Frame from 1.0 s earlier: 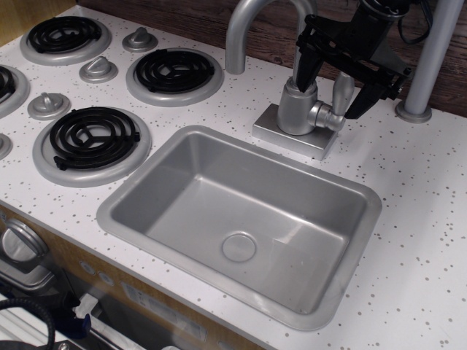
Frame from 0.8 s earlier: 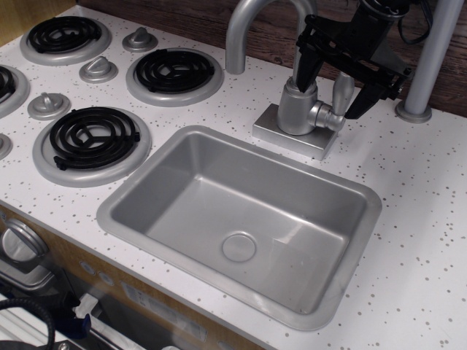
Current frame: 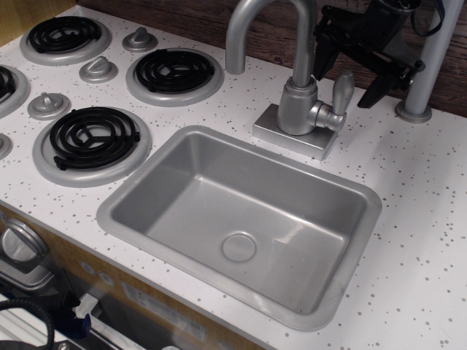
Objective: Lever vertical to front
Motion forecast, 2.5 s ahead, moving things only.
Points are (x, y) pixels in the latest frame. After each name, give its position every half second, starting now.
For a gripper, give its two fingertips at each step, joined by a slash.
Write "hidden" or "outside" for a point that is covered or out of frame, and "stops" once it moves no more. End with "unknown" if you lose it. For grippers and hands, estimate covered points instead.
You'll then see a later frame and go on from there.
silver faucet lever: (341, 101) (340, 101) (339, 103) (328, 123) (326, 135) (326, 135)
black robot gripper: (317, 79)/(360, 106) (324, 82)/(358, 105) (329, 85)/(350, 98) (310, 126)/(331, 139) (307, 143)/(328, 154) (286, 128)/(328, 152)

